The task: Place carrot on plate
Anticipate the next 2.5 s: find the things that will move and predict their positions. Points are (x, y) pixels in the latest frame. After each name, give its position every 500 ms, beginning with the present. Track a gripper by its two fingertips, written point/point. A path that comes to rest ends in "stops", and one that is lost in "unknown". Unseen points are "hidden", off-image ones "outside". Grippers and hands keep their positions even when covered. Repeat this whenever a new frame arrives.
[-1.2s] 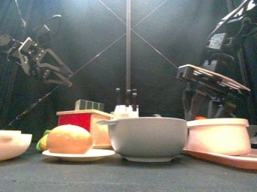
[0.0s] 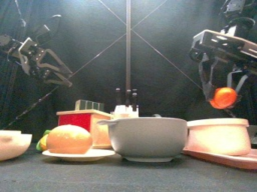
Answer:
orange toy carrot: (223, 98) (241, 110) (254, 124) (255, 138) (255, 144) (255, 145)
right gripper: (209, 100)/(233, 106) (227, 114)/(248, 117) (241, 129)/(255, 130) (245, 141)/(255, 140) (243, 143)/(255, 142) (240, 140)/(255, 140)

